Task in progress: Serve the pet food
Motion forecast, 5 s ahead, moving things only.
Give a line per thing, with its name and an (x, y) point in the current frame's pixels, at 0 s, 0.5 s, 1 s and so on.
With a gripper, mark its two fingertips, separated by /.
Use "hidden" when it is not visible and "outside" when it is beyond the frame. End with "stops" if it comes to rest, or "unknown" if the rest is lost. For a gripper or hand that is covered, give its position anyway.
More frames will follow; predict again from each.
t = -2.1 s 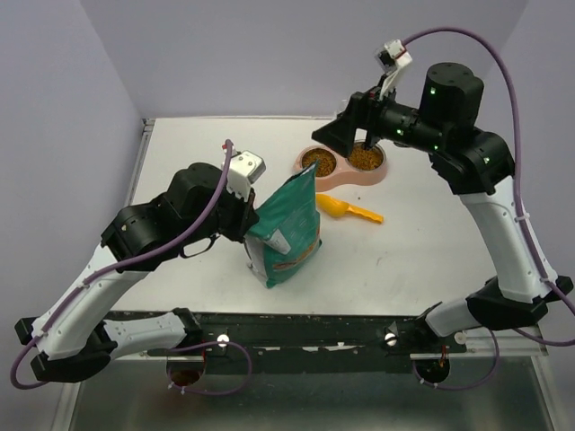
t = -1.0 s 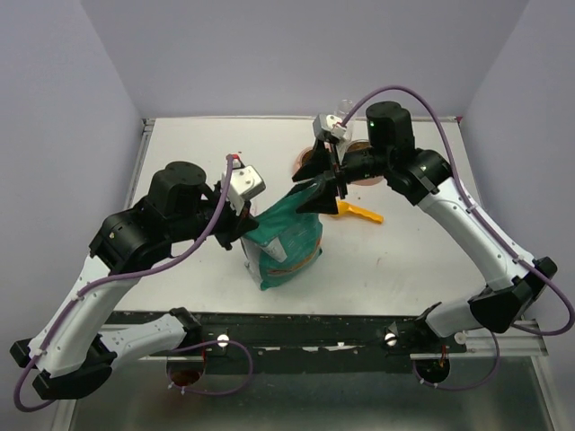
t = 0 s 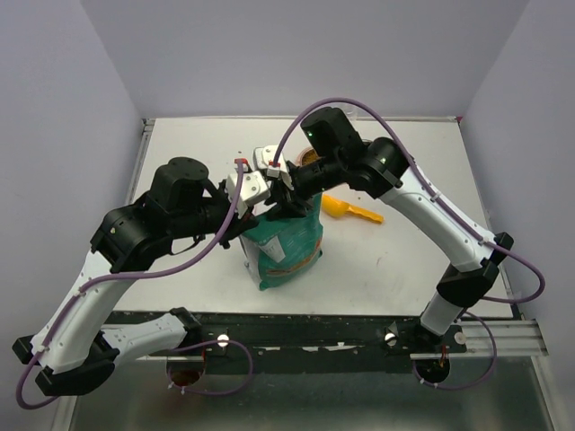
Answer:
robot's left gripper: (260, 223)/(260, 223) (257, 221)/(257, 221) (252, 217)/(252, 217) (252, 217)/(252, 217) (248, 220)/(248, 220) stops
robot's right gripper: (267, 219)/(264, 207) (267, 212)/(267, 212) (270, 211)/(270, 209) (277, 206)/(277, 206) (290, 194)/(290, 193) (303, 186)/(303, 178) (308, 180)/(308, 169) (294, 190)/(294, 174) (282, 192)/(282, 191) (279, 198)/(278, 186) (253, 215)/(251, 205)

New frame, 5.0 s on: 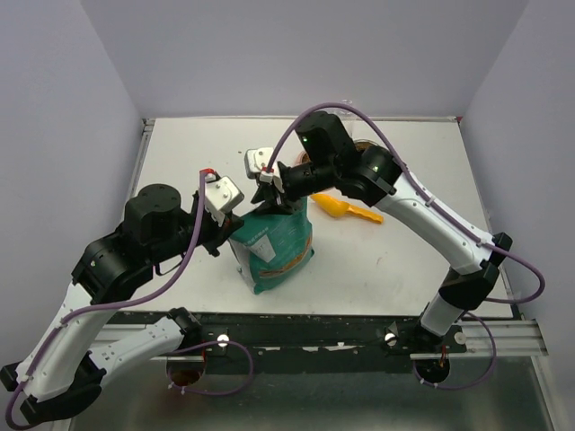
green pet food bag: (273, 242) (274, 243) (274, 243) (273, 243) (273, 243) (276, 238) (277, 235) (279, 232) (278, 225) (258, 215) (240, 202)
robot's left gripper: (245, 222)/(245, 222) (243, 219)/(246, 223) (242, 207)/(253, 219) (244, 212)/(246, 215) (245, 214)/(245, 214) (243, 208)/(253, 220) (248, 210)/(248, 210) (247, 202)/(254, 211) (250, 194)/(250, 194) (235, 188)/(235, 188) (225, 174)/(225, 174)
robot's right gripper: (253, 214)/(251, 205) (245, 216)/(245, 216) (247, 214)/(247, 214) (247, 213)/(247, 213) (269, 203)/(269, 195) (279, 189)/(279, 189) (288, 187)/(288, 183) (301, 177)/(301, 177) (295, 169)/(295, 169) (254, 148)/(254, 148) (235, 134)/(235, 134)

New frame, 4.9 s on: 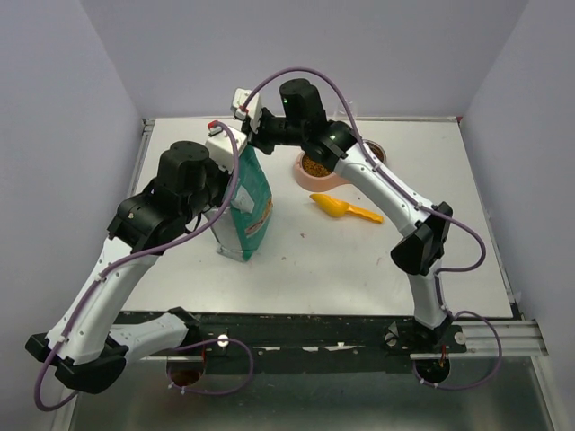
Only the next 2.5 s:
green pet food bag: (241, 203) (236, 197) (235, 193) (233, 190) stops
robot's left gripper: (226, 177)/(226, 177) (221, 168)/(221, 168) (207, 155)/(224, 159) (193, 139)/(221, 147) (180, 144)/(212, 152) (188, 198)/(215, 205)
robot's right gripper: (238, 136)/(238, 136) (231, 130)/(231, 130) (238, 126)/(242, 117) (233, 123)/(247, 90) (287, 129)/(314, 105) (358, 193)/(386, 197)

